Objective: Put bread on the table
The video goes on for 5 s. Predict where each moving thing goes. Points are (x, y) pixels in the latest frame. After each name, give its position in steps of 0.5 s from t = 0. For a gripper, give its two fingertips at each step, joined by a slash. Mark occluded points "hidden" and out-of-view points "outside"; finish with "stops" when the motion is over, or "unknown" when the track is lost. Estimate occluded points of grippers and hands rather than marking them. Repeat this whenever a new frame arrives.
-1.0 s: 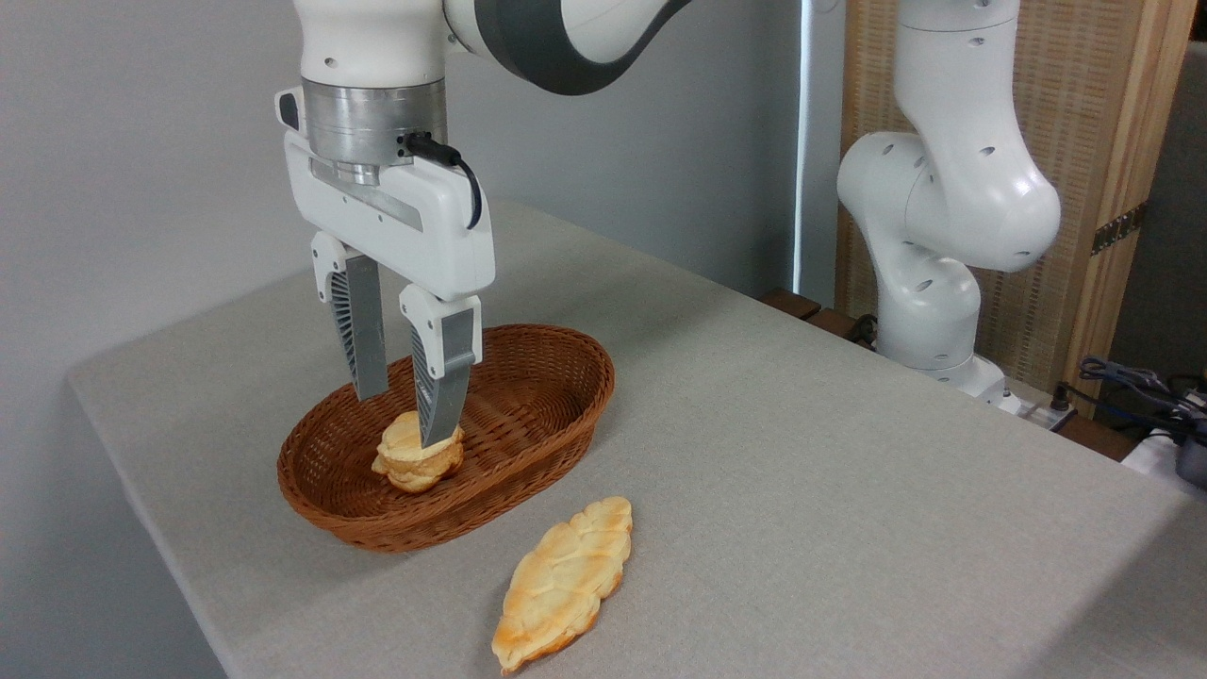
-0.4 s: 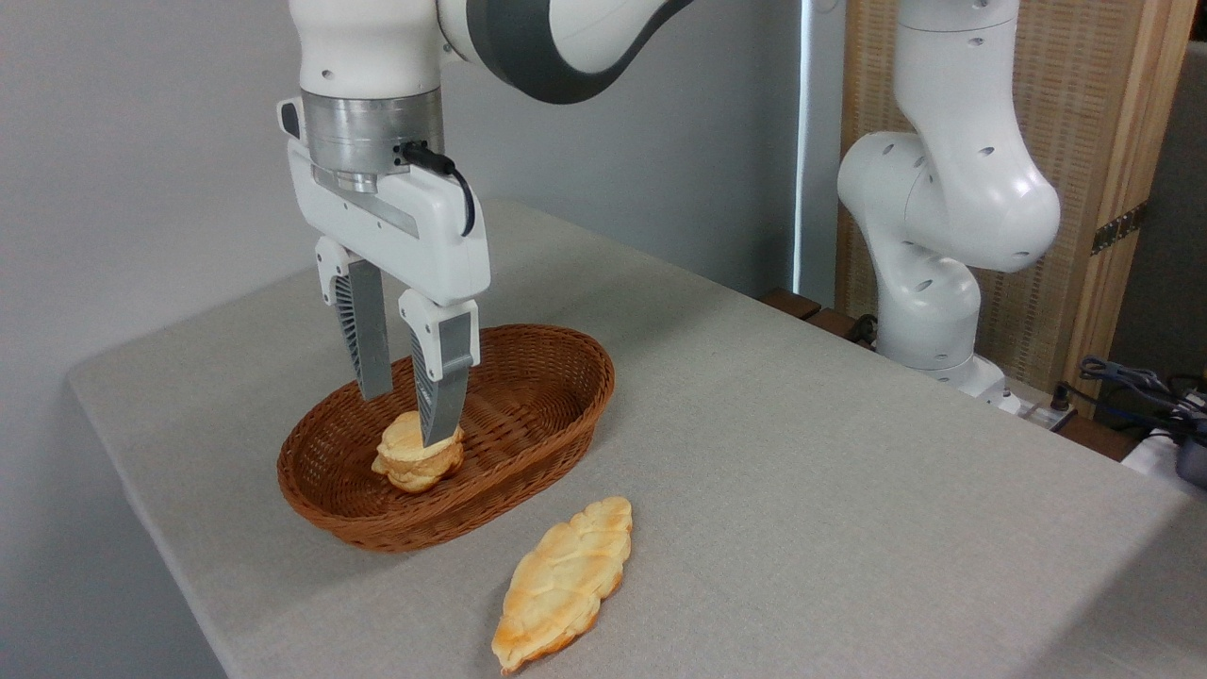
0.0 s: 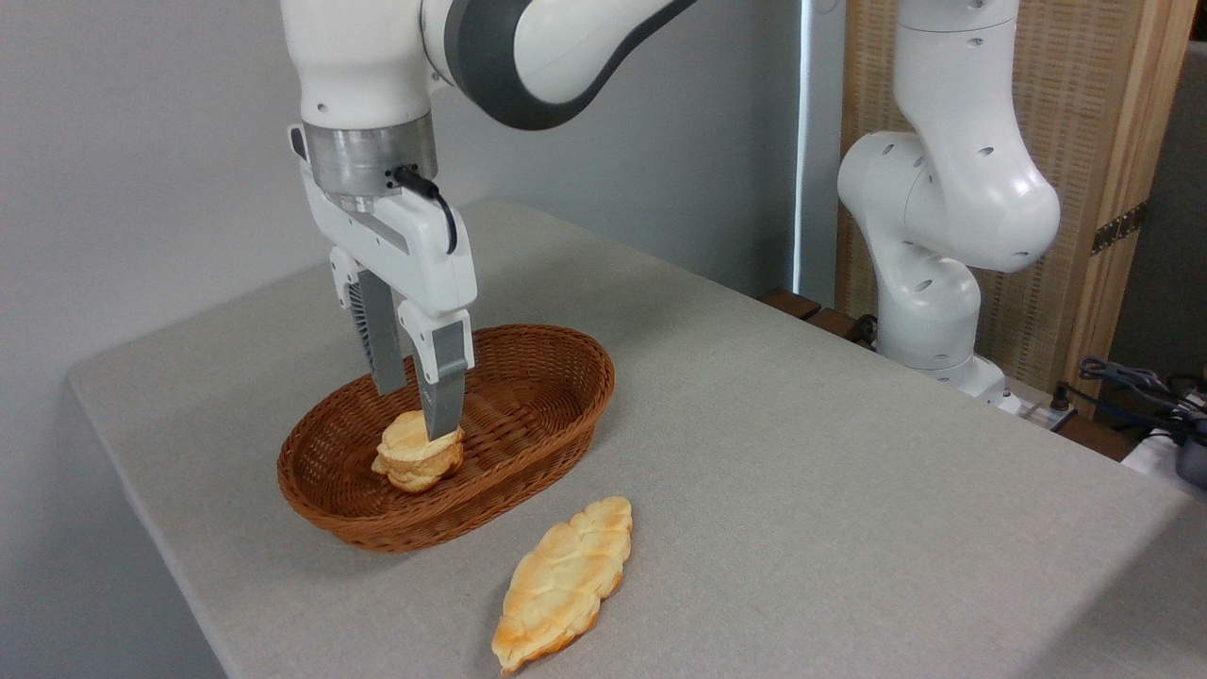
round golden bread bun: (419, 451) (419, 451) (419, 451) (419, 451) (419, 451) (419, 451) (418, 450) (421, 437) (470, 413) (571, 459) (614, 482)
robot gripper: (390, 390)/(441, 436) (390, 397)/(433, 445) (397, 404)/(436, 452) (408, 415)/(444, 460) (414, 424)/(444, 465) (418, 431)/(439, 461) (420, 434)/(438, 456) (423, 417)/(439, 438) (469, 390)/(493, 410) (561, 430)/(601, 461) (602, 455)/(647, 492)

